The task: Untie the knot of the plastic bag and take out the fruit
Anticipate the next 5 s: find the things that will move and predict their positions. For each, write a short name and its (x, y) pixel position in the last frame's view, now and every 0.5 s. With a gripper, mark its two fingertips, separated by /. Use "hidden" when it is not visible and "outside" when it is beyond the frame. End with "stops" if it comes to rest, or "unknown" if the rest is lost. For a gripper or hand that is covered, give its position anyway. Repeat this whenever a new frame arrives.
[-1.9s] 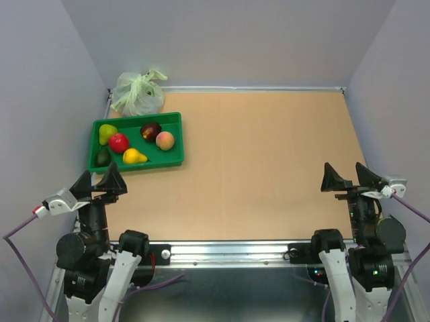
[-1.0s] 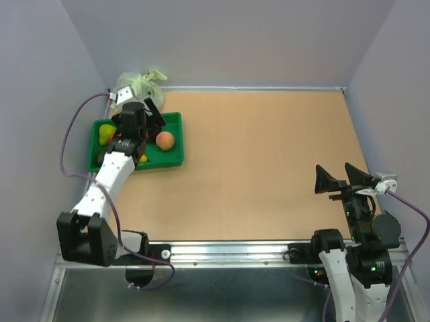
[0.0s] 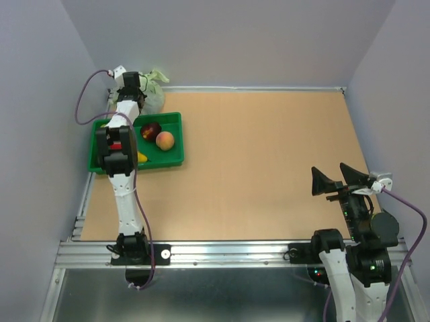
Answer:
pale green plastic bag: (138, 94) (204, 104) (256, 131) (251, 177) (250, 187) (249, 188) (248, 187) (249, 177) (250, 172) (251, 175) (246, 177)
robot's left gripper: (137, 99)/(137, 99) (197, 82)/(197, 82) (250, 139)/(250, 139) (213, 162)/(229, 166) (229, 170)/(243, 181) (232, 178)/(244, 187) (238, 191)/(238, 191) (223, 183)/(223, 183) (207, 177)/(207, 177) (215, 157)/(234, 164) (235, 169)/(252, 182)
robot's right gripper: (313, 166)/(337, 161) (312, 166)/(337, 161) (312, 166)/(337, 161) (297, 155)/(317, 154) (272, 166)/(286, 165) (253, 180)/(268, 175) (250, 177)/(260, 173) (285, 153)/(285, 153) (277, 150)/(295, 150) (256, 160)/(273, 152) (266, 163)/(285, 159)

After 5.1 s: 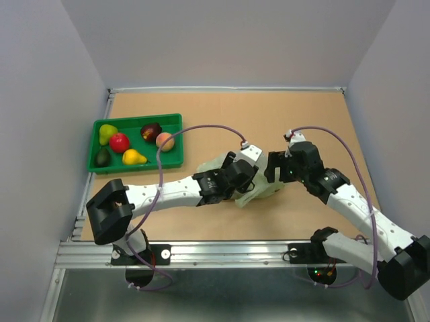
pale green plastic bag: (243, 178) (239, 178) (235, 180) (233, 181) (232, 188) (231, 188) (229, 187) (235, 177) stops
dark red grape bunch: hidden hidden hidden hidden hidden hidden (228, 188) (229, 179) hidden hidden hidden
robot's left gripper: (232, 169)/(245, 177) (201, 182)/(201, 182) (197, 181)/(197, 181) (198, 180)/(198, 180) (195, 180)/(195, 180) (194, 182)/(194, 182) (193, 183)/(193, 183) (193, 185)/(193, 185) (186, 175)/(202, 175) (230, 167)/(237, 170) (242, 167)/(246, 169)
robot's right gripper: (265, 171)/(284, 169) (284, 183)/(284, 183) (268, 158)/(285, 156) (227, 188)/(242, 176) (225, 209)/(241, 195) (222, 188)/(237, 176) (227, 185)/(234, 180) (263, 142)/(263, 142) (257, 148)/(257, 148) stops

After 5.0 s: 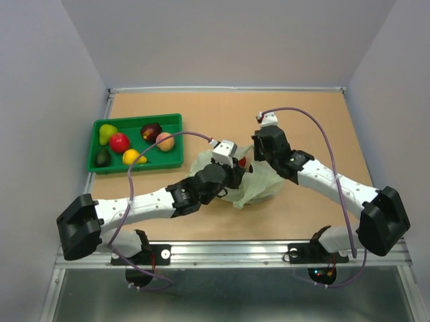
pale green plastic bag: (236, 176) (236, 175) (237, 175) (238, 175) (235, 177) (238, 179) (237, 179) (238, 181) (239, 184) stops
bumpy light green fruit: hidden hidden hidden hidden (236, 195) (234, 195) hidden (247, 196) (248, 196) hidden hidden
robot's left gripper: (241, 167)/(245, 169) (243, 191)/(245, 192) (235, 216)/(238, 217) (236, 196)/(246, 199) (221, 185)/(231, 186) (215, 186)/(226, 186) (236, 194)/(247, 197) (240, 199)/(252, 203) (232, 198)/(249, 203) (238, 191)/(256, 196) (242, 193)/(257, 197)
robot's right gripper: (255, 146)/(255, 146) (261, 140)/(261, 140) (262, 128)/(268, 128) (246, 140)/(263, 138) (274, 171)/(274, 171) (281, 180)/(284, 182) (256, 162)/(273, 162) (252, 184)/(258, 184) (264, 204)/(271, 206) (269, 207)/(275, 209) (269, 205)/(274, 207)

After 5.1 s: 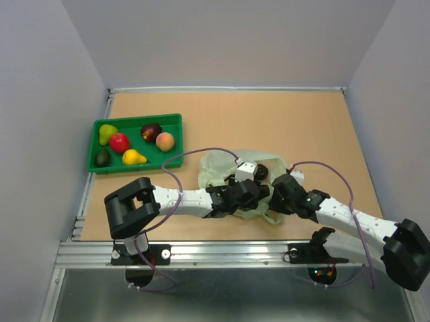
bumpy light green fruit: hidden hidden (189, 131) (156, 147) (150, 151) (146, 147) (143, 145) stops
dark red fig-like fruit: hidden hidden (250, 182) (250, 182) (250, 182) hidden hidden hidden hidden hidden (240, 198)
robot's left gripper: (243, 193)/(257, 197) (250, 170)/(264, 176) (161, 122)/(175, 117) (132, 139)/(146, 127) (163, 133)/(182, 125) (235, 162)/(253, 168) (260, 181)/(276, 187) (255, 180)/(271, 186) (256, 186)/(271, 191) (251, 185)/(260, 188) (258, 161)/(267, 165)

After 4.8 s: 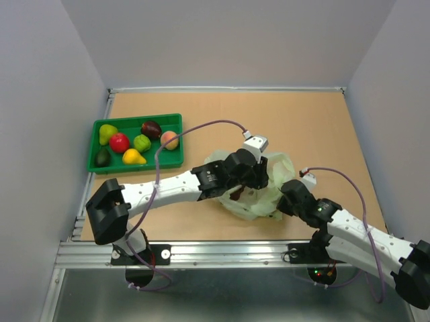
dark red fig-like fruit: (236, 195) (245, 202) (245, 202) (244, 202) (248, 201) (249, 204) hidden hidden hidden hidden hidden
robot's left gripper: (259, 173)/(268, 178) (242, 155)/(252, 158) (156, 133)/(165, 129) (144, 145)/(161, 134) (167, 133)/(187, 128) (239, 155)/(260, 164) (262, 180)/(278, 190) (252, 199)/(265, 206) (238, 201)/(256, 208) (240, 204)/(253, 209) (254, 184)/(268, 189)
robot's right gripper: (276, 203)/(276, 203) (277, 202)/(277, 202) (276, 200)/(276, 200) (272, 197)/(282, 200) (268, 179)/(286, 183) (274, 179)/(285, 182) (286, 189)/(286, 189) (283, 189)/(283, 189) stops

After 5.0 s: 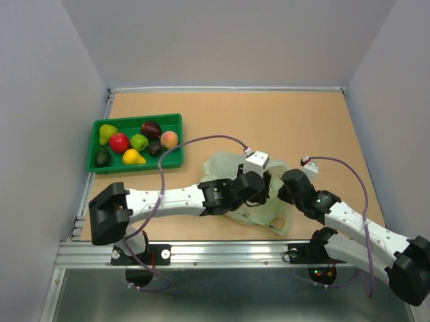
dark red fig-like fruit: hidden (190, 125) (177, 146) hidden (169, 156) stops
round dark brown fruit: hidden (261, 174) (261, 174) (261, 174) hidden hidden hidden hidden hidden hidden (155, 134)
robot's left gripper: (254, 184)/(268, 189) (179, 123)/(192, 119) (147, 144)/(163, 136) (165, 139)/(184, 133) (248, 171)/(267, 178) (254, 182)/(269, 188) (252, 163)/(268, 168) (255, 166)/(271, 171) (251, 171)/(266, 176) (252, 166)/(265, 173) (159, 128)/(173, 122)

